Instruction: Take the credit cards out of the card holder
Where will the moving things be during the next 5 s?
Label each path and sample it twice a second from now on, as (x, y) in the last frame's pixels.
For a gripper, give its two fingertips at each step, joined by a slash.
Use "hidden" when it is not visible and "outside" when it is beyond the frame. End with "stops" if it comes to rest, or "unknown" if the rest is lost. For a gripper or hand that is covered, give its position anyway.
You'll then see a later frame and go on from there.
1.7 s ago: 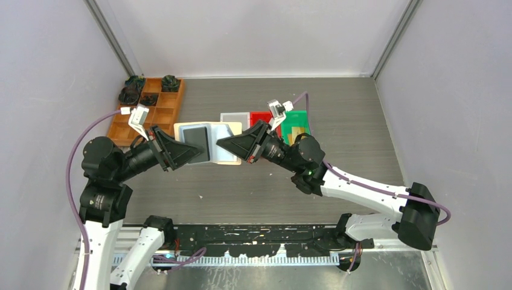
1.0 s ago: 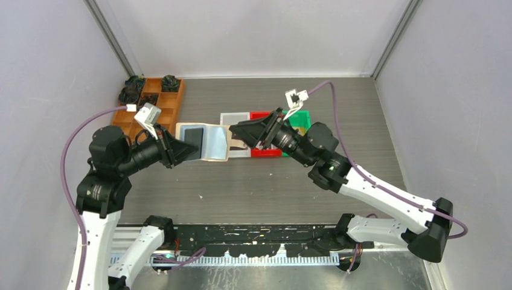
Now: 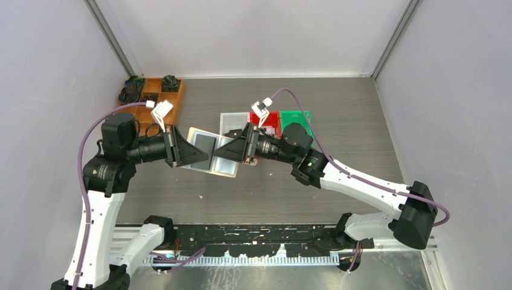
black credit card: (204, 151) (205, 150) (205, 149) (206, 148) (207, 147) (210, 149) (211, 149) (212, 148) (215, 150) stops
robot's right gripper: (214, 151)/(216, 151) (210, 150)/(212, 150) (207, 151)/(208, 151) (212, 147)/(211, 147) (215, 146)/(215, 146) (221, 150)/(221, 150) (223, 151)/(222, 151) (219, 149)/(219, 149) (223, 152)/(223, 152) (226, 152)/(226, 152) (228, 152)/(226, 152)

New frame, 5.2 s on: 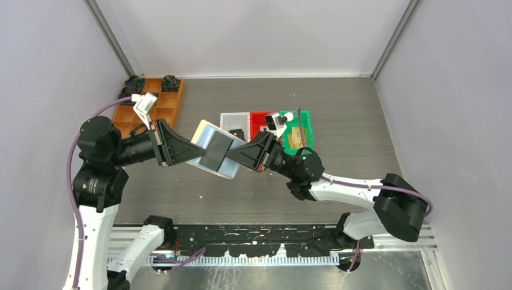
tan card holder with clear sleeves: (217, 149) (219, 146) (222, 140) (223, 156) (224, 161) (222, 165) (219, 167) (217, 158) (216, 152) stops
black credit card: (216, 151) (216, 147) (218, 140) (218, 156) (216, 162) (214, 166) (212, 168) (213, 159) (214, 153) stops
robot's left gripper: (205, 149)/(206, 149) (205, 144)/(206, 144) (207, 138)/(207, 138) (207, 153)/(207, 154) (208, 159)/(208, 160) (210, 162)/(209, 165) (210, 168)/(210, 169) (211, 157)/(211, 158) (210, 153)/(211, 154) (211, 154)/(211, 155) (210, 150)/(210, 151)
robot's right gripper: (226, 151)/(225, 151) (228, 154)/(228, 154) (232, 153)/(229, 151) (246, 142)/(248, 123) (220, 158)/(219, 150) (216, 161)/(215, 159) (212, 163)/(212, 162) (243, 121)/(246, 116) (221, 160)/(223, 159) (222, 160)/(223, 158) (220, 151)/(220, 151)

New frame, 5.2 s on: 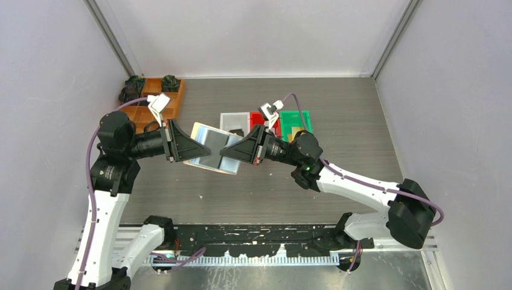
tan card holder with clear sleeves: (214, 148) (214, 150) (214, 150) (213, 148) (214, 148) (215, 149) (214, 147) (214, 145) (214, 145) (211, 146) (209, 158)
black credit card: (214, 149) (214, 151) (214, 150) (213, 148) (214, 147) (216, 148) (221, 149) (225, 149) (229, 150) (263, 128) (247, 117)
robot's right gripper: (220, 152)/(220, 152) (223, 153)/(223, 153) (220, 153)/(220, 153) (221, 150)/(221, 150) (223, 148)/(223, 148) (225, 149)/(225, 149) (227, 150)/(227, 150) (232, 153)/(231, 153) (227, 153)/(226, 152) (263, 132)/(263, 132) (248, 121)/(248, 121)

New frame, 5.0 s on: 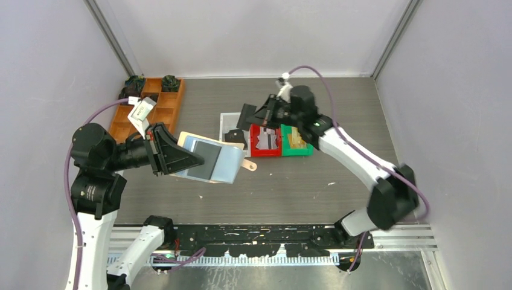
black credit card: (247, 117) (235, 126) (235, 130) (235, 135) stops
robot's right gripper: (247, 121)/(247, 121) (233, 132)/(233, 132) (232, 134)/(232, 134) (228, 130)/(233, 130) (231, 107)/(244, 107) (236, 119)/(238, 116) (226, 156)/(223, 150) (217, 164)/(218, 161) (217, 170)/(220, 165) (212, 166)/(213, 166) (209, 164)/(211, 164)

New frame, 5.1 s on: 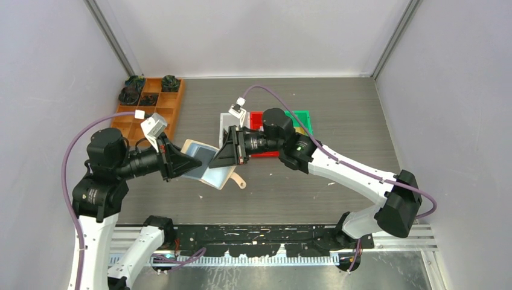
robot's right gripper: (209, 166)/(212, 165) (211, 165)/(211, 165) (212, 165)/(212, 165) (212, 165)/(212, 165) (212, 164)/(213, 164) (212, 166)/(213, 165) (248, 150)/(252, 145) (233, 148)/(234, 142) (209, 152)/(208, 149) (206, 160)/(206, 159) (222, 136)/(226, 131)

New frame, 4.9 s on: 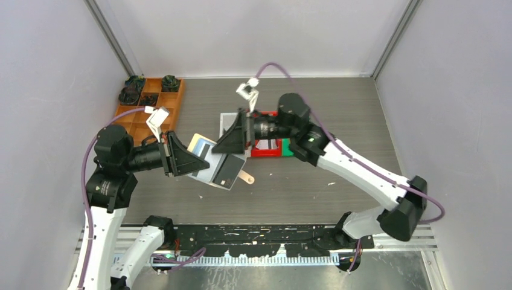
tan card holder with clear sleeves: (214, 162) (212, 152) (211, 150) (209, 149) (207, 149) (208, 150) stops
robot's left gripper: (209, 161)/(209, 162) (208, 152)/(208, 153) (208, 150)/(209, 151) (209, 150)/(209, 151) (209, 150)/(209, 151) (209, 152)/(210, 153) (211, 154)/(211, 154) (210, 153)/(210, 154) stops
robot's right gripper: (213, 148)/(215, 143) (235, 136)/(237, 133) (217, 155)/(219, 154) (214, 155)/(216, 154) (212, 155)/(212, 155) (213, 157)/(213, 157) (217, 158)/(217, 158) (217, 157)/(216, 157) (218, 158)/(218, 158) (223, 161)/(223, 161) (219, 160)/(219, 159)

